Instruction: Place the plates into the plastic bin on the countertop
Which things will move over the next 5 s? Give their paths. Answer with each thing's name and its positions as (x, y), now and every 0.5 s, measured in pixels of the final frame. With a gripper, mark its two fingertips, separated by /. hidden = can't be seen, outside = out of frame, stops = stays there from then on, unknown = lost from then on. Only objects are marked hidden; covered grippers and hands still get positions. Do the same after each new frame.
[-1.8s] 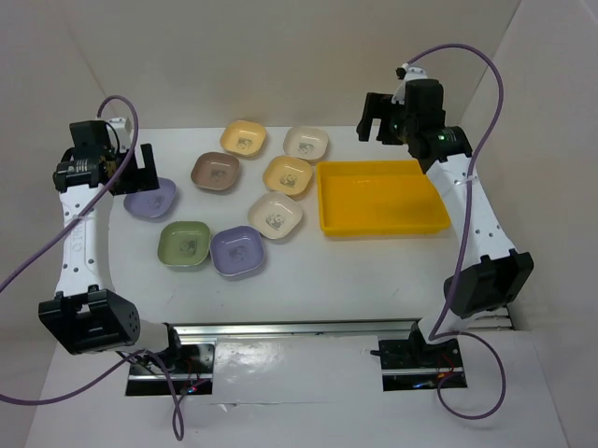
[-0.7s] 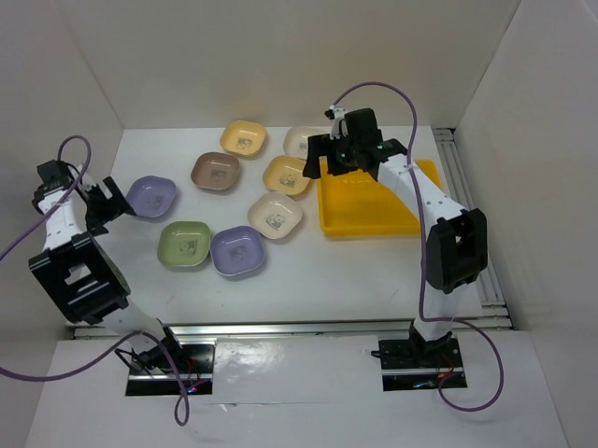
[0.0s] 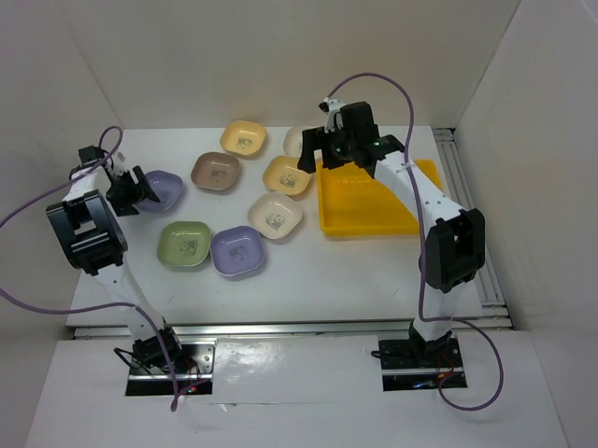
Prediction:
purple square plate: (158, 191) (157, 195) (155, 193) (171, 176) (207, 168) (228, 167) (298, 169) (358, 185) (358, 197) stops
robot's left gripper: (138, 212)/(157, 200) (133, 217)/(144, 210) (139, 207)/(139, 207) (145, 171)/(145, 171) (192, 165)/(192, 165) (202, 158)/(203, 158) (179, 159)/(207, 162) (149, 197)/(178, 197) (159, 212)/(185, 211) (154, 220)/(179, 219) (159, 238)/(173, 237)
robot's right gripper: (299, 166)/(324, 159) (297, 163)/(323, 156) (290, 167)/(316, 160) (252, 161)/(275, 155) (229, 160)/(250, 158) (244, 166)/(245, 166) (324, 159)/(324, 159) (381, 189)/(382, 189) (378, 195)/(383, 197) (371, 174)/(399, 182) (358, 159)/(388, 163)

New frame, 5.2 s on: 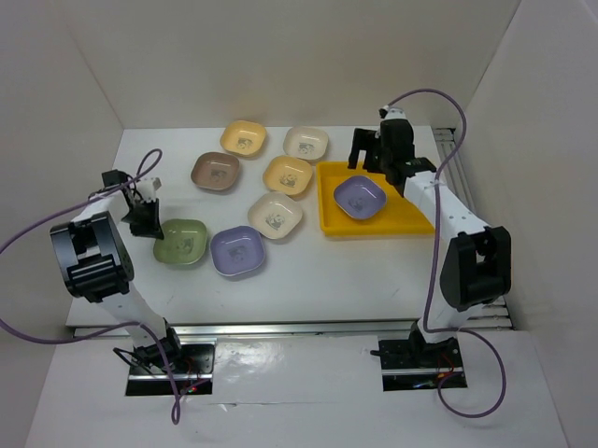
green square plate: (180, 242) (165, 196) (200, 206) (216, 205) (256, 203) (349, 182) (360, 192) stops
purple square plate: (237, 251) (237, 251) (237, 251) (237, 251) (237, 251) (237, 251) (237, 251) (237, 251) (234, 252) (222, 255) (225, 231)
robot's left gripper: (161, 237)/(161, 237) (145, 185)/(145, 185) (195, 193)/(195, 193) (206, 187)/(206, 187) (194, 175)/(217, 181) (194, 197)/(217, 203) (198, 203)/(221, 211) (199, 215)/(221, 224) (205, 236)/(224, 246) (204, 244)/(206, 245) (205, 215)/(206, 216)
robot's right gripper: (350, 158)/(380, 161) (257, 171)/(284, 161) (228, 183)/(251, 170) (230, 196)/(240, 189) (280, 189)/(282, 188) (374, 169)/(376, 169) (375, 179)/(380, 178) (344, 162)/(369, 152) (320, 170)/(344, 156) (312, 170)/(336, 155) (248, 226)/(265, 205)

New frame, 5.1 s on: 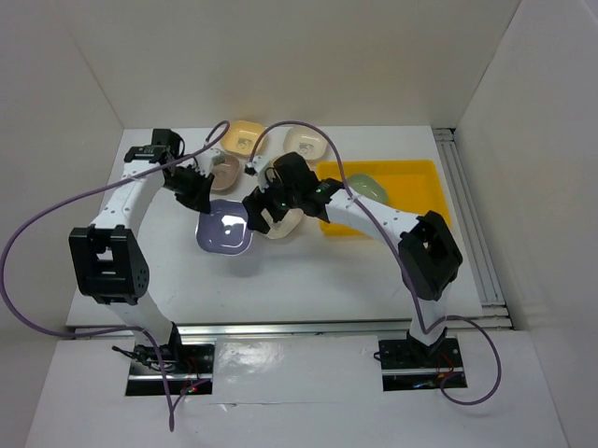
purple square plate: (225, 227) (237, 222) (278, 204) (363, 176) (362, 192) stops
cream square plate: (276, 216) (276, 216) (276, 216) (276, 216) (276, 216) (276, 216) (271, 217) (263, 220) (268, 204) (277, 200) (352, 179)
robot's left gripper: (209, 210)/(210, 211) (215, 209)/(216, 209) (212, 183)/(232, 192) (227, 185)/(249, 195) (224, 198)/(247, 207) (229, 211)/(251, 218) (244, 217)/(246, 217) (240, 215)/(241, 215) (246, 198)/(247, 198) (234, 186)/(254, 192) (216, 178)/(238, 182)
robot's right gripper: (248, 226)/(264, 205) (249, 208)/(249, 208) (310, 177)/(311, 177) (392, 175)/(393, 175) (373, 173)/(399, 175) (361, 157)/(389, 157) (353, 169)/(381, 167) (287, 181)/(312, 171) (272, 202)/(295, 190) (293, 190)/(293, 190) (390, 169)/(390, 169)

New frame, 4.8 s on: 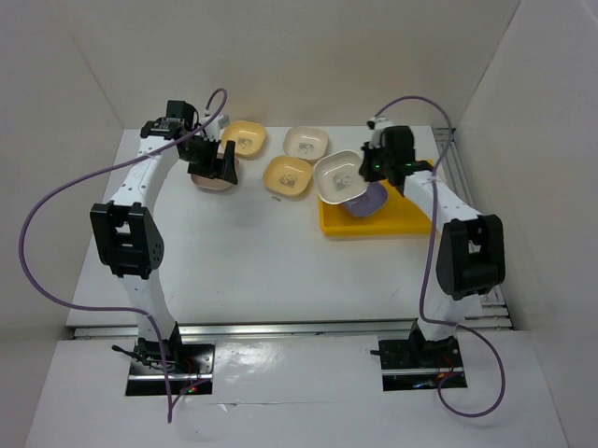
cream square plate: (341, 176) (369, 184) (362, 193) stops
brown square plate: (215, 172) (215, 172) (215, 172) (215, 172) (217, 188) (226, 196) (257, 204) (349, 172) (364, 185) (362, 192) (362, 192)
robot's left gripper: (216, 178)/(238, 182) (209, 178)/(234, 182) (176, 167)/(204, 167) (179, 176)/(203, 175) (190, 184)/(190, 184) (209, 194)/(209, 194) (205, 184)/(225, 186) (244, 183)/(266, 187) (251, 178)/(274, 184) (252, 174)/(275, 182) (264, 180)/(264, 180)
robot's right gripper: (359, 171)/(359, 171) (387, 176)/(390, 176) (354, 156)/(381, 153) (335, 161)/(362, 158) (285, 177)/(310, 168) (245, 191)/(266, 179) (266, 195)/(266, 195) (376, 155)/(376, 155) (375, 174)/(385, 171) (355, 152)/(381, 144) (342, 166)/(367, 158)

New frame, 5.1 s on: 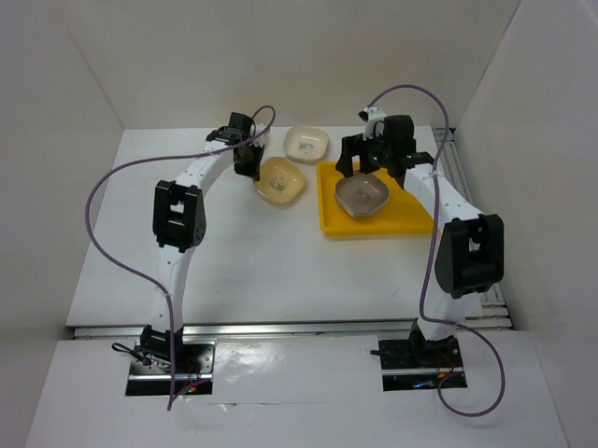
yellow square plate: (279, 180) (267, 187) (263, 196) (344, 176) (364, 180) (363, 190) stops
yellow square plate: (243, 138) (243, 138) (243, 138) (243, 138) (243, 138) (243, 138) (240, 140) (240, 144) (237, 170) (251, 183) (287, 195)
robot's left gripper: (258, 180)/(258, 180) (245, 184)/(245, 184) (228, 172)/(252, 179) (240, 145)/(263, 151) (251, 151)/(275, 160) (201, 134)/(228, 137) (201, 151)/(225, 149) (212, 149)/(221, 148) (216, 166)/(216, 166) (230, 172)/(230, 172) (220, 153)/(243, 157)
robot's right gripper: (336, 167)/(360, 159) (270, 183)/(290, 170) (279, 183)/(279, 183) (369, 164)/(369, 164) (380, 172)/(387, 171) (360, 163)/(387, 159) (357, 158)/(387, 152) (361, 161)/(391, 155) (294, 164)/(321, 153) (266, 178)/(283, 168) (297, 183)/(297, 183)

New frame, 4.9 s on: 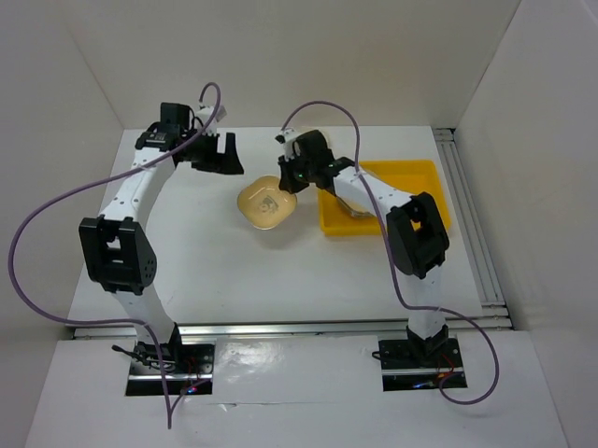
yellow square plate: (267, 202) (362, 170) (364, 181) (363, 189) stops
cream square plate: (306, 144) (306, 144) (306, 144) (306, 144) (306, 144) (306, 144) (303, 146) (259, 143) (263, 163) (275, 168) (299, 166)
robot's left gripper: (220, 167)/(243, 170) (235, 146)/(258, 150) (242, 153)/(265, 158) (247, 148)/(270, 153) (262, 144)/(285, 142) (271, 147)/(292, 143) (283, 152)/(283, 152) (238, 137)/(238, 137) (244, 151)/(244, 151) (255, 156)/(255, 156) (246, 148)/(269, 157)
robot's right gripper: (282, 185)/(282, 185) (381, 154)/(381, 154) (378, 163)/(389, 159) (348, 163)/(375, 152) (339, 173)/(369, 164) (344, 177)/(379, 174) (344, 181)/(379, 178) (311, 167)/(341, 160) (287, 157)/(313, 148) (286, 165)/(302, 159) (312, 158)/(312, 158)

